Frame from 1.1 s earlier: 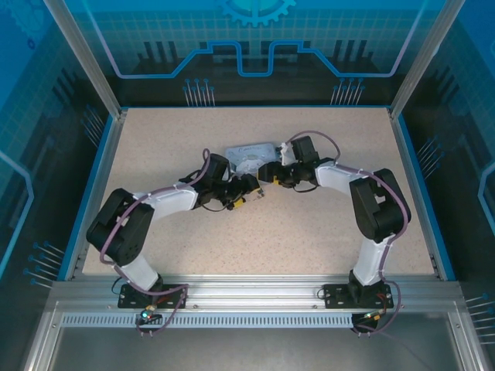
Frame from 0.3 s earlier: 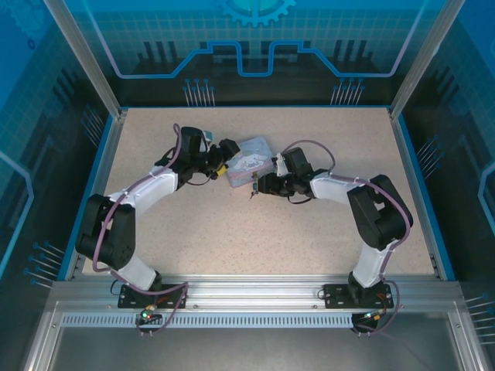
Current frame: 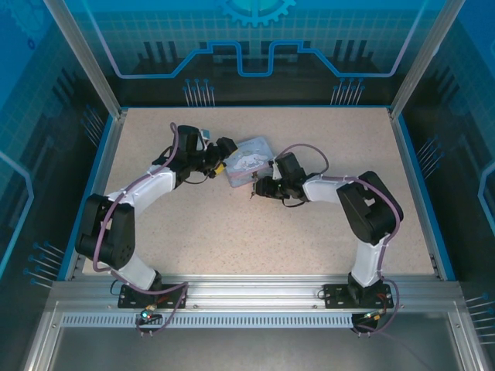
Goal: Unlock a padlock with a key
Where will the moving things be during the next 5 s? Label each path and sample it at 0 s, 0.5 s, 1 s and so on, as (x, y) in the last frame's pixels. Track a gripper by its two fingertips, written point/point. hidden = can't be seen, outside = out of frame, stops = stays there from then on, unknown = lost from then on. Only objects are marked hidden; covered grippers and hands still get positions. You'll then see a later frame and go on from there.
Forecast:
light blue tin box: (249, 162) (249, 162) (247, 162) (247, 162) (247, 162) (249, 162) (250, 162) (248, 158) (251, 157) (256, 157) (258, 157)
small blue padlock with keys: (255, 187) (255, 187) (255, 185) (256, 185) (256, 185) (257, 185) (259, 184) (263, 175) (268, 172) (273, 171) (275, 170)
robot's left gripper: (224, 160)/(236, 147) (225, 163)/(237, 149) (225, 162)/(237, 148) (224, 162)/(236, 148) (211, 167)/(228, 155) (208, 175)/(227, 165) (212, 176)/(231, 166) (217, 175)/(234, 165) (222, 174)/(238, 165) (224, 175)/(241, 165) (226, 175)/(242, 166)
robot's right gripper: (259, 187)/(267, 188) (259, 186)/(266, 187) (257, 184)/(262, 185) (257, 184)/(259, 185) (257, 185)/(258, 185) (258, 186)/(259, 186) (260, 184)/(261, 184) (262, 175)/(262, 176) (268, 167)/(269, 168) (274, 170)/(275, 170) (277, 171)/(278, 171)

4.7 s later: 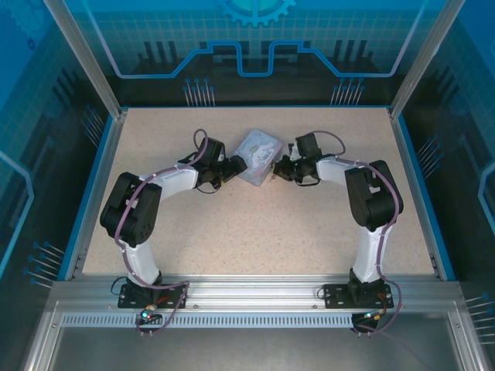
small blue padlock with keys: (275, 170) (276, 170) (277, 170) (273, 171) (285, 166) (291, 172) (296, 179) (301, 187) stops
robot's left gripper: (225, 175)/(241, 166) (226, 175)/(242, 166) (228, 175)/(244, 166) (228, 175)/(243, 165) (226, 174)/(242, 164) (223, 175)/(240, 165) (209, 166)/(230, 154) (171, 151)/(199, 143) (149, 165)/(177, 161) (152, 172)/(179, 170) (156, 170)/(183, 169)
robot's right gripper: (277, 171)/(278, 171) (278, 171)/(278, 172) (278, 172)/(279, 172) (274, 172)/(275, 172) (284, 164)/(284, 165) (295, 168)/(295, 169) (303, 172)/(315, 190) (335, 149)/(357, 164) (344, 172)/(371, 179) (328, 176)/(355, 177) (327, 173)/(353, 173)

